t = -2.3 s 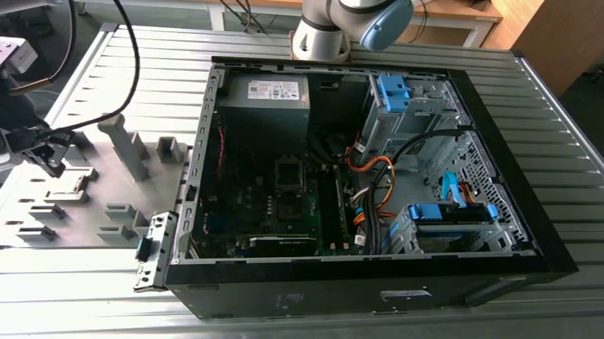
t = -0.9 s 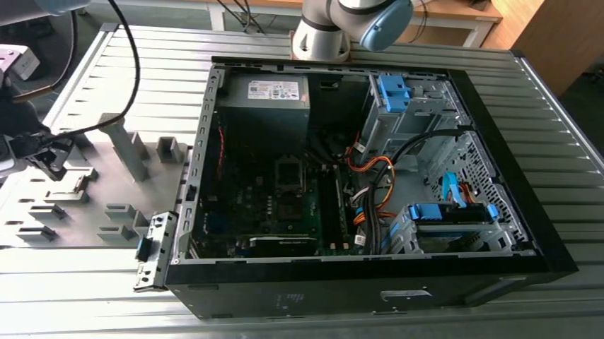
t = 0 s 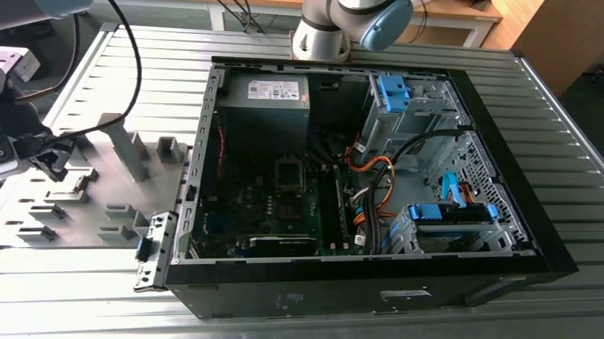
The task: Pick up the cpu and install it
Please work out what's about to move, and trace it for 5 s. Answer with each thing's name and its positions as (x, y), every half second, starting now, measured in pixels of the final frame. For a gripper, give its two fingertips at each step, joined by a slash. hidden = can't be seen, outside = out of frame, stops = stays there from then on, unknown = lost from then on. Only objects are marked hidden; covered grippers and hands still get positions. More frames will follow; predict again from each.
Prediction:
gripper: (68, 185)/(68, 185) (68, 185)/(68, 185) (69, 186)/(69, 186) (70, 187)/(70, 187) (71, 188)/(71, 188) (71, 188)/(71, 188) (75, 188)/(67, 188) (81, 188)/(61, 188) (86, 187)/(54, 187) stops

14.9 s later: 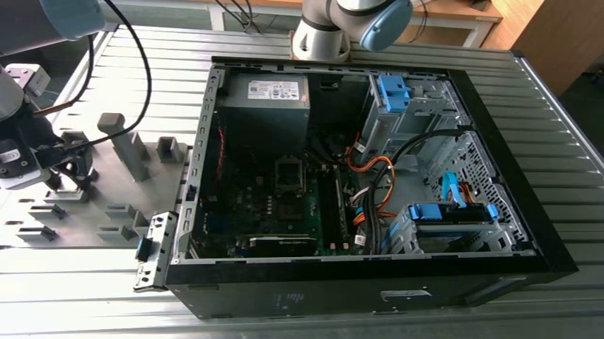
silver square CPU chip: (67, 185) (67, 185) (67, 185) (67, 185) (67, 184) (65, 181) (64, 179) (62, 177) (60, 175) stops
gripper: (92, 192)/(63, 193) (91, 192)/(65, 193) (91, 192)/(65, 193) (90, 192)/(66, 193) (90, 192)/(66, 193) (88, 190)/(64, 191) (86, 188)/(62, 189) (84, 186)/(59, 187) stops

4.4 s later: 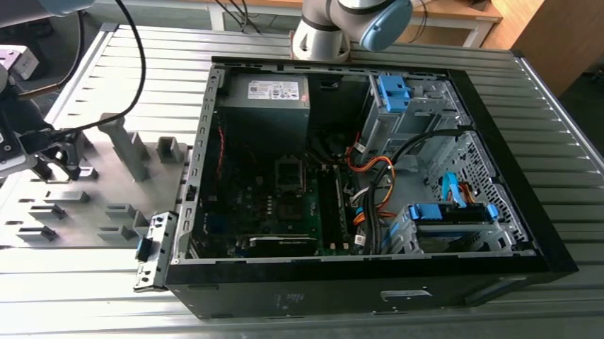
silver square CPU chip: (59, 173) (57, 172) (56, 171) (55, 170) (53, 167) (49, 164) (46, 161) (44, 159) (41, 156) (38, 153) (35, 150)
gripper: (81, 183)/(56, 184) (81, 183)/(56, 184) (81, 183)/(56, 184) (79, 180)/(53, 181) (76, 177)/(50, 178) (73, 174)/(47, 175) (70, 171)/(43, 172) (68, 169)/(42, 170) (66, 167)/(39, 168) (63, 164)/(35, 165) (59, 160)/(31, 160)

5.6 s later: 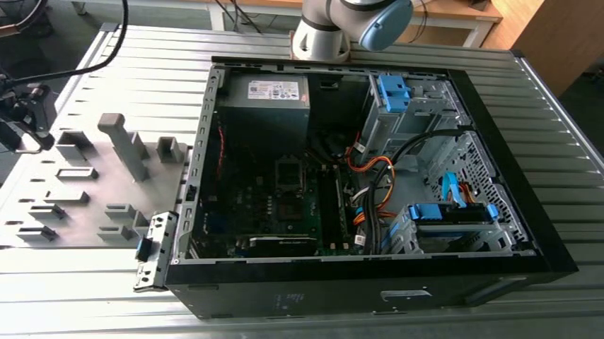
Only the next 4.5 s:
silver square CPU chip: (29, 144) (25, 140) (22, 137) (22, 137) (21, 136) (19, 134) (16, 131) (13, 128) (11, 126) (8, 122)
gripper: (54, 155)/(26, 155) (50, 151)/(21, 152) (48, 148)/(19, 149) (48, 148)/(18, 149) (48, 148)/(18, 149) (46, 146)/(16, 147) (43, 143)/(13, 144) (40, 140)/(10, 141) (38, 137)/(7, 138) (35, 135)/(4, 135)

